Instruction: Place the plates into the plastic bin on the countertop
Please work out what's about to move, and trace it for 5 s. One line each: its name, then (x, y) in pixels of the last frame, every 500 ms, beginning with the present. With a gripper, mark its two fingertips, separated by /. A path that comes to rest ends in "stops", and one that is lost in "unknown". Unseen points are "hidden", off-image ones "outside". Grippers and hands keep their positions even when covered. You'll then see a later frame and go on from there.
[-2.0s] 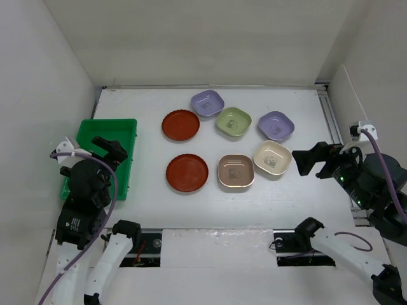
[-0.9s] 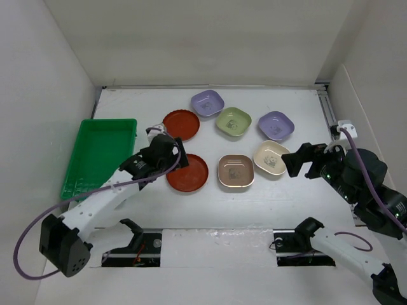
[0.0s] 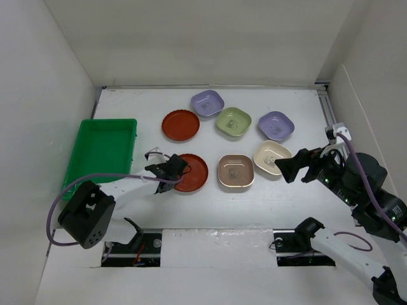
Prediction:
round red plate: (188, 172) (177, 156) (114, 132) (111, 144) stops
round red plate: (181, 125) (181, 125) (181, 125) (181, 125) (181, 125) (181, 125) (176, 123) (155, 109) (124, 126) (109, 140) (109, 144)
robot's left gripper: (165, 184)/(170, 182) (156, 161)/(157, 161) (94, 144)/(95, 143) (90, 150)/(102, 130) (166, 116)/(185, 105) (164, 137)/(181, 126) (166, 141)/(171, 137) (154, 130)/(154, 129) (93, 145)/(94, 145) (93, 152)/(93, 151) (89, 147)/(101, 126)
robot's right gripper: (276, 159)/(298, 152) (277, 160)/(299, 153) (273, 161)/(295, 151) (274, 163)/(295, 152) (270, 162)/(291, 152) (262, 160)/(282, 151) (261, 160)/(281, 151) (260, 159)/(280, 150) (257, 160)/(277, 151) stops

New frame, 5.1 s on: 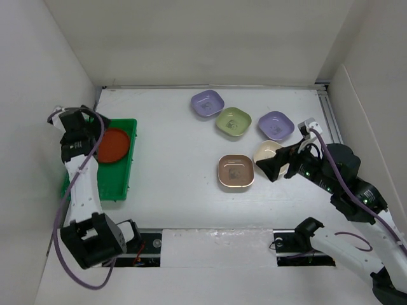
square brown plate: (236, 171) (236, 171) (236, 171) (191, 145) (134, 121) (108, 132) (110, 144) stops
square cream plate: (272, 158) (272, 158) (272, 158) (272, 158) (272, 158) (272, 158) (272, 158) (272, 158) (272, 157) (263, 154) (202, 151)
robot's left gripper: (93, 140)/(107, 120) (190, 149)/(213, 145) (208, 173)/(228, 172) (186, 154)/(187, 154) (97, 127)/(97, 126) (98, 143)/(99, 141) (103, 131)/(118, 112) (234, 134)/(257, 133) (243, 148)/(259, 148) (246, 156)/(246, 156) (173, 135)/(174, 134)
robot's right gripper: (257, 161)/(275, 151) (277, 151)/(300, 145) (282, 155)/(304, 149) (283, 157)/(305, 151) (278, 160)/(300, 153) (274, 161)/(295, 153) (274, 162)/(296, 154) (290, 153)/(314, 151) (296, 159)/(320, 156) (296, 160)/(319, 157) (289, 159)/(311, 154)

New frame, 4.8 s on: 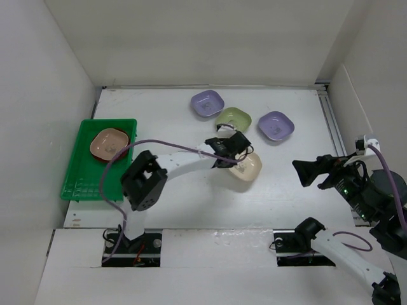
square cream plate: (244, 164) (160, 138) (116, 128) (112, 136) (110, 141) stops
square green plate: (233, 121) (233, 121) (233, 121) (233, 121) (233, 121) (233, 121) (233, 121) (225, 124) (187, 124) (106, 125) (108, 134)
robot's left gripper: (225, 161)/(226, 161) (119, 131)/(120, 130) (108, 144)/(109, 143) (106, 150)/(106, 148) (102, 150)/(103, 126) (188, 116)/(207, 106) (211, 124)/(229, 117) (215, 132)/(215, 132) (172, 122)/(172, 121) (93, 144)/(93, 143) (99, 156)/(98, 155)
robot's right gripper: (294, 160)/(318, 156) (281, 162)/(302, 156) (278, 166)/(298, 158) (278, 169)/(298, 160) (278, 170)/(297, 160) (277, 159)/(299, 154) (273, 163)/(295, 158) (273, 164)/(294, 159) (262, 162)/(283, 157) (248, 160)/(267, 155) (250, 161)/(268, 155)

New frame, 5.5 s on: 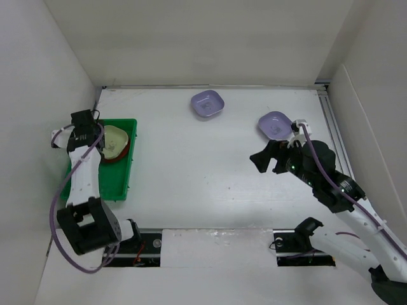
square purple plate: (276, 126) (276, 126) (277, 126) (254, 132) (231, 138) (221, 143) (212, 146) (170, 137) (110, 130) (107, 140) (107, 140)
robot's left gripper: (99, 152)/(99, 128) (109, 139)/(124, 121) (125, 146)/(143, 133) (161, 139)/(183, 134) (181, 143)/(203, 141) (181, 145)/(203, 143) (188, 144)/(195, 143) (153, 133)/(154, 132) (93, 141)/(93, 140) (84, 144)/(93, 122) (106, 132)/(121, 113)
robot's right gripper: (251, 156)/(271, 153) (275, 131)/(293, 143) (288, 132)/(297, 140) (278, 132)/(278, 133) (242, 133)/(242, 133) (242, 136)/(242, 136) (223, 140)/(223, 140) (221, 139)/(239, 138) (227, 145)/(244, 145) (225, 138)/(243, 140) (218, 109)/(235, 115)

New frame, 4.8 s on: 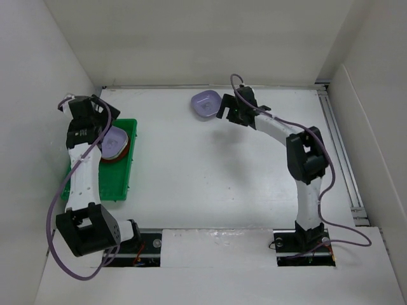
square purple plate: (207, 103) (207, 103) (212, 117) (218, 134) (201, 138) (160, 130) (119, 123) (109, 130) (102, 132) (101, 134) (104, 137)
robot's left gripper: (101, 131)/(114, 112) (110, 129)/(125, 112) (137, 130)/(156, 117) (183, 148)/(206, 146) (193, 151)/(201, 150) (172, 143)/(174, 142) (106, 135)/(107, 134) (97, 143)/(98, 142) (85, 144)/(86, 143) (88, 147)/(90, 145) (80, 144)/(97, 124)
robot's right gripper: (219, 115)/(236, 121) (220, 105)/(233, 110) (229, 113)/(229, 113) (234, 137)/(234, 137) (232, 142)/(232, 142) (227, 137)/(247, 142) (240, 142)/(260, 147) (238, 146)/(257, 148) (235, 148)/(255, 150) stops

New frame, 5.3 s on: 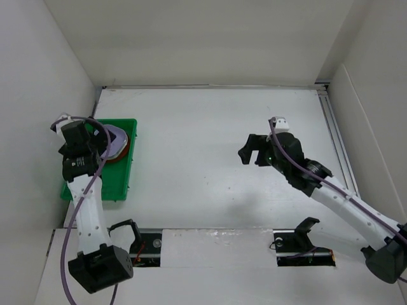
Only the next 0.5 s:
robot's left gripper: (90, 152)/(108, 133) (105, 168)/(126, 154)
robot's right gripper: (240, 151)/(261, 151) (277, 152)/(299, 148)

